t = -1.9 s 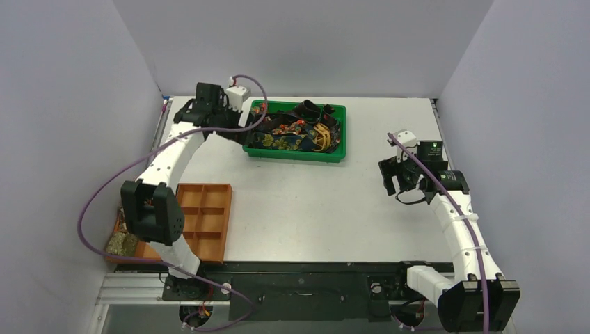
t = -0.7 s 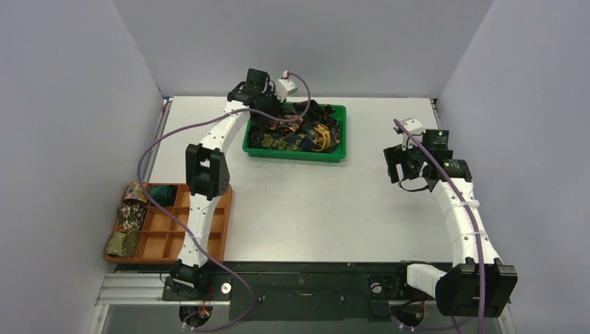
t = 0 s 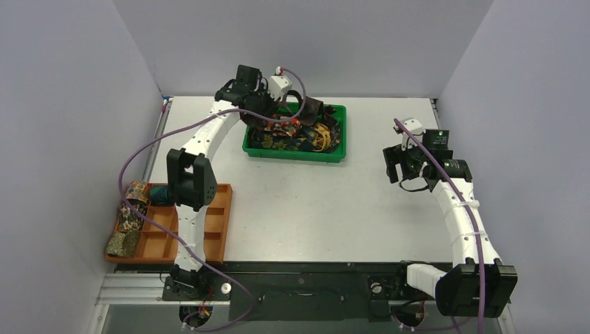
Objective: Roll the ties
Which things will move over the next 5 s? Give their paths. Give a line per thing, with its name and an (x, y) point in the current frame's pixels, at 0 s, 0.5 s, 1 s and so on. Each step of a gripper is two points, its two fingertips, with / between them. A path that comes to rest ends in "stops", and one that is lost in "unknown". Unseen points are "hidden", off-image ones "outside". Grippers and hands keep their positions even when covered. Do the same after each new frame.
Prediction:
dark brown patterned tie: (309, 109) (308, 108) (308, 108) (317, 95) (329, 76) (338, 77) (330, 168) (301, 201) (293, 198) (290, 195) (289, 193)
robot's left gripper: (271, 112)/(272, 115) (269, 116)/(277, 124) (275, 120)/(276, 121) (282, 38)/(284, 40) (305, 12)/(307, 14) (332, 4)/(334, 8) (329, 130)/(330, 132) (291, 182)/(293, 183) (281, 174)/(282, 174) (275, 173)/(277, 173) (270, 173)/(272, 174)
robot's right gripper: (389, 172)/(412, 164) (390, 172)/(413, 164) (390, 168)/(415, 160) (388, 164)/(412, 156) (387, 161)/(411, 154) (378, 164)/(400, 157) (382, 166)/(403, 159) (364, 197)/(381, 184) (322, 214)/(332, 194) (321, 236)/(318, 216) (316, 222)/(316, 220)

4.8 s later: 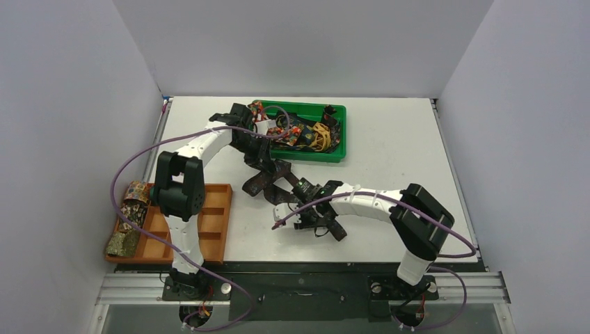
dark brown patterned tie: (287, 192) (293, 194) (316, 183) (332, 173) (343, 168) (349, 174) (327, 174) (322, 179) (322, 181) (329, 189) (335, 194)
robot's left gripper: (272, 173)/(274, 173) (259, 173)/(273, 176) (247, 158)/(261, 176) (286, 185)/(287, 209) (303, 191)/(306, 211) (302, 195)/(302, 197) (248, 166)/(248, 168) (232, 167)/(235, 181) (307, 183)/(301, 200) (322, 208)/(320, 212) (359, 179)/(358, 181)
robot's right gripper: (315, 223)/(313, 217) (318, 185)/(318, 183) (398, 156)/(400, 156) (401, 154)/(402, 154) (404, 146)/(406, 146) (429, 153)/(431, 153) (408, 164)/(410, 164) (398, 171)/(400, 171) (394, 171)/(396, 171) (394, 174)/(395, 174) (414, 185)/(416, 185)

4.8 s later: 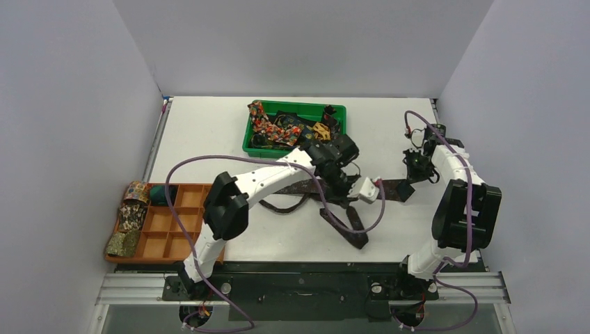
dark brown patterned tie: (334, 194) (337, 193) (319, 196) (312, 197) (312, 197) (313, 197) (312, 200) (311, 195) (319, 196) (335, 199) (337, 199)
robot's left gripper: (346, 206)/(346, 208) (287, 136)/(287, 138) (195, 200)/(195, 201) (214, 174)/(215, 195) (263, 204)/(259, 221) (272, 213)/(272, 215) (141, 88)/(142, 90) (127, 78)/(129, 80) (258, 106)/(259, 109) (352, 190)/(351, 191) (340, 202)/(339, 204)
robot's right gripper: (407, 182)/(409, 182) (434, 192)/(436, 192) (453, 199)/(455, 198) (456, 203)/(458, 203) (455, 205)/(457, 204) (457, 204)/(459, 203) (473, 210)/(475, 209) (476, 212)/(477, 211) (466, 204)/(469, 203) (446, 202)/(464, 199) (440, 200)/(454, 199)

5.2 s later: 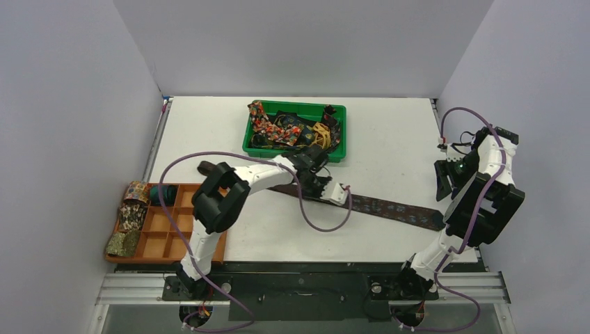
robot's left gripper: (319, 199)/(319, 200) (312, 196)/(311, 198) (329, 194)/(325, 208) (335, 195)/(334, 205) (337, 202)/(337, 210) (336, 200)/(336, 202) (324, 193)/(324, 195) (322, 192)/(321, 194) (330, 193)/(330, 195) (333, 195)/(333, 196) (336, 194)/(336, 196)
robot's right gripper: (437, 200)/(451, 199) (410, 201)/(418, 201) (408, 202)/(416, 203) (406, 205)/(413, 206) (399, 204)/(405, 205) (391, 207)/(395, 207) (385, 205)/(388, 206) (382, 205)/(385, 206) (382, 209)/(387, 210) (382, 214)/(387, 215) (381, 214)/(387, 215)

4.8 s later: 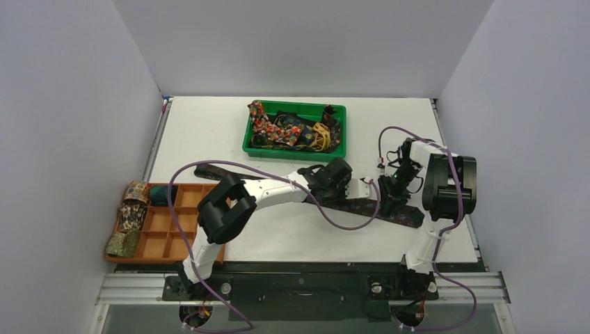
robot's left gripper: (334, 191)/(334, 193) (341, 202)/(341, 203) (340, 206)/(340, 207) (344, 212)/(345, 213) (345, 211)/(345, 213) (345, 211)/(345, 213) (345, 211)/(345, 213) (337, 199)/(341, 216) (313, 177)/(319, 203) (309, 177)/(314, 202) (308, 178)/(312, 203)
robot's right gripper: (381, 214)/(387, 215) (381, 214)/(386, 215) (379, 220)/(381, 221) (380, 219)/(381, 220) (372, 207)/(375, 207) (367, 217)/(370, 218) (363, 216)/(366, 217) (367, 217)/(368, 217) (370, 217)/(371, 217) (372, 215)/(373, 215) (374, 215)/(376, 215)

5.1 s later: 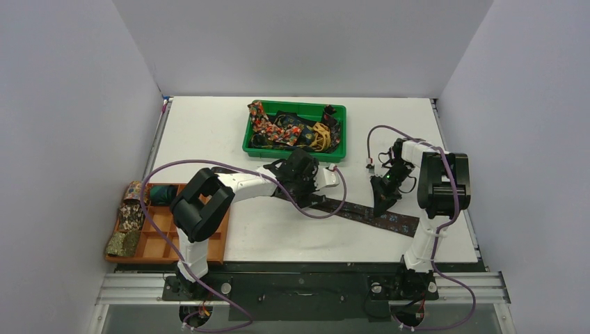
dark brown patterned tie: (336, 207) (338, 206) (341, 204) (344, 202) (347, 200) (351, 199) (355, 198) (363, 197) (363, 197) (363, 197) (356, 197)
robot's left gripper: (308, 178)/(312, 203) (306, 178)/(311, 203) (305, 178)/(310, 203) (311, 170)/(320, 194) (270, 143)/(290, 155) (250, 165)/(266, 167) (199, 148)/(220, 148) (193, 161)/(215, 156) (190, 159)/(213, 156) (189, 162)/(212, 159) (236, 161)/(252, 180)
robot's right gripper: (375, 215)/(377, 215) (386, 218)/(387, 218) (406, 228)/(408, 227) (416, 217)/(417, 216) (441, 201)/(443, 200) (429, 163)/(450, 151) (319, 130)/(335, 127) (250, 167)/(262, 171) (235, 177)/(245, 184) (237, 181)/(246, 191) (289, 153)/(299, 151)

